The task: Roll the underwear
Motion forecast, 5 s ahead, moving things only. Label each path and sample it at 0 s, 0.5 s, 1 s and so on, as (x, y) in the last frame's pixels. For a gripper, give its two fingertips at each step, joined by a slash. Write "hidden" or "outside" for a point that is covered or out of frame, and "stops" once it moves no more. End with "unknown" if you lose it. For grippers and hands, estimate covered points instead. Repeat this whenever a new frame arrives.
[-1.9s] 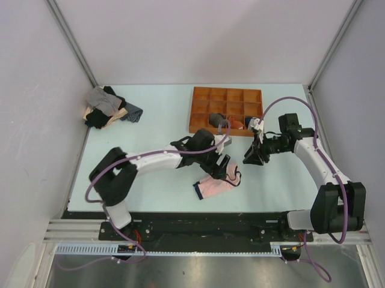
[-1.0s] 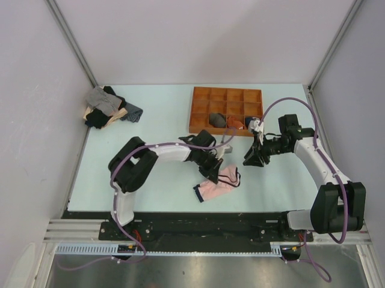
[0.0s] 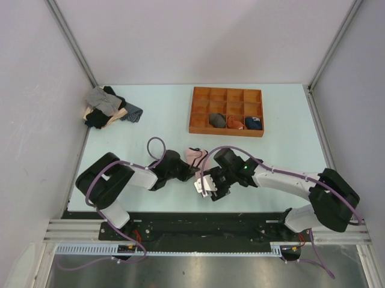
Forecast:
robot's left gripper: (199, 169)/(199, 169) (200, 167)/(200, 167) (192, 172)/(194, 163) (197, 181)/(204, 182) (200, 184)/(207, 198) (207, 181)/(214, 195) (208, 184)/(209, 187) (205, 187)/(205, 187) (206, 182)/(206, 182) (205, 181)/(205, 181) (197, 177)/(200, 178)
robot's right gripper: (213, 193)/(206, 180) (212, 187)/(208, 177) (214, 185)/(213, 184) (214, 187)/(214, 186) (212, 184)/(212, 183) (212, 184)/(212, 183) (212, 184)/(212, 183) (217, 169)/(216, 164) (222, 194)/(216, 185) (212, 184)/(207, 175) (213, 182)/(212, 181)

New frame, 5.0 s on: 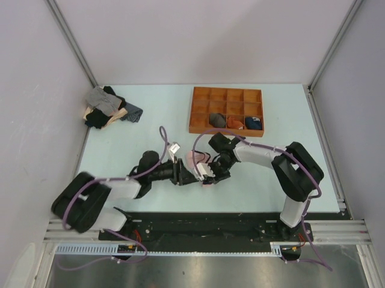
pink underwear with dark trim: (201, 167) (206, 176) (207, 175) (208, 174) (210, 172) (211, 172) (210, 172) (212, 177) (215, 179) stops
robot's left gripper: (195, 177)/(199, 179) (201, 192)/(205, 208) (213, 185)/(217, 200) (213, 187)/(213, 188) (211, 186)/(211, 187) (212, 185)/(213, 186) (208, 182)/(211, 185) (195, 182)/(199, 192) (212, 187)/(214, 202) (217, 187)/(218, 191) (214, 185)/(214, 185)
robot's right gripper: (214, 183)/(214, 182) (219, 190)/(218, 189) (219, 188)/(219, 188) (219, 188)/(219, 187) (230, 170)/(228, 163) (224, 192)/(218, 182) (219, 183)/(218, 181) (221, 188)/(220, 187) (224, 192)/(224, 191) (225, 192)/(225, 191) (233, 169)/(232, 162)

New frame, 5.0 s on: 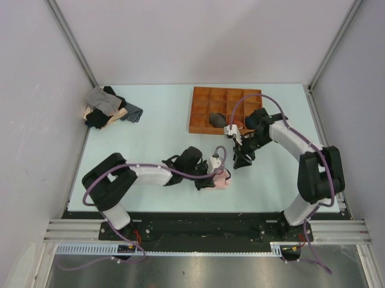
pink underwear with dark trim: (217, 179) (217, 179) (217, 178) (218, 181) (225, 186) (228, 185) (231, 185) (231, 185) (231, 184) (231, 180) (231, 178)
robot's left gripper: (214, 185)/(214, 185) (215, 183)/(216, 184) (212, 180)/(214, 183) (203, 183)/(207, 197) (213, 182)/(215, 197) (217, 192)/(217, 193) (219, 190)/(220, 191) (221, 189)/(222, 190) (221, 189)/(222, 189) (208, 163)/(214, 172) (211, 173)/(218, 182)
robot's right gripper: (233, 168)/(233, 161) (229, 197)/(222, 182) (221, 183)/(220, 181) (221, 187)/(220, 185) (226, 193)/(226, 192) (228, 193)/(227, 191) (250, 161)/(251, 152) (240, 196)/(234, 181) (234, 191)/(231, 185) (233, 183)/(232, 180) (234, 182)/(233, 180)

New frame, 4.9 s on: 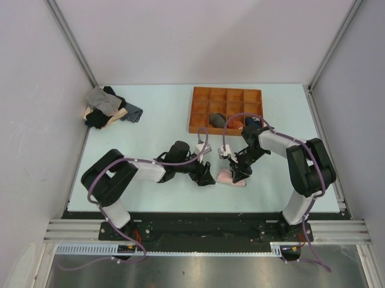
pink underwear with dark trim: (231, 178) (231, 179) (232, 180) (234, 181) (233, 182) (230, 181) (223, 168) (209, 133) (199, 112) (198, 119) (197, 127)
robot's left gripper: (208, 173)/(215, 182) (221, 168)/(227, 178) (227, 171)/(231, 180) (226, 178)/(229, 184) (226, 181)/(227, 182) (223, 183)/(223, 183) (221, 176)/(221, 176) (200, 140)/(200, 140) (192, 119)/(192, 119) (191, 123)/(191, 123) (189, 127)/(189, 127)
robot's right gripper: (233, 182)/(233, 179) (235, 183)/(234, 180) (236, 183)/(235, 181) (237, 183)/(236, 181) (236, 185)/(235, 183) (238, 186)/(236, 177) (240, 176)/(239, 163) (249, 162)/(252, 149) (256, 164)/(258, 150) (257, 165)/(259, 152) (251, 166)/(252, 146)

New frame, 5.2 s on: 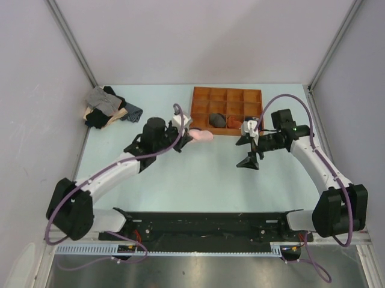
pink underwear with dark trim: (200, 135) (211, 157) (217, 170) (216, 168) (215, 164) (216, 146) (215, 124) (206, 113) (202, 115) (198, 124) (199, 134)
wooden compartment tray: (226, 111) (226, 111) (226, 111) (226, 111) (226, 111) (226, 111) (226, 111) (226, 111) (227, 116) (229, 127) (229, 127)
robot's left gripper: (192, 137)/(192, 137) (208, 167)/(208, 167) (208, 168)/(208, 168) (205, 164)/(205, 164) (205, 162)/(205, 162) (182, 126)/(196, 134) (191, 119)/(196, 119) (189, 122)/(192, 122) (190, 127)/(191, 127) (190, 139)/(194, 139) (180, 135)/(190, 135)
robot's right gripper: (237, 165)/(236, 145) (217, 161)/(216, 144) (215, 173)/(213, 158) (211, 177)/(210, 164) (210, 168)/(210, 167) (218, 147)/(218, 145) (212, 124)/(213, 122) (205, 115)/(207, 114) (202, 115)/(204, 114) (196, 124)/(198, 122) (200, 136)/(202, 135)

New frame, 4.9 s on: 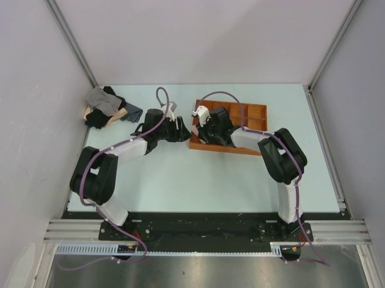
robot's left gripper: (183, 135)/(191, 135) (183, 129)/(191, 129) (191, 130)/(195, 130) (196, 129)/(198, 129) (198, 131)/(199, 131) (200, 132)/(201, 132) (200, 132)/(201, 132) (199, 132)/(200, 132) (191, 130)/(194, 130) (167, 130)/(180, 132) (141, 128)/(157, 132)
robot's right gripper: (200, 136)/(201, 134) (201, 138)/(202, 136) (201, 139)/(202, 137) (201, 139)/(202, 138) (201, 139)/(202, 138) (202, 138)/(207, 132) (201, 130)/(204, 127) (202, 132)/(203, 131) (201, 135)/(202, 134) (201, 132)/(206, 127) (226, 117)/(240, 101)

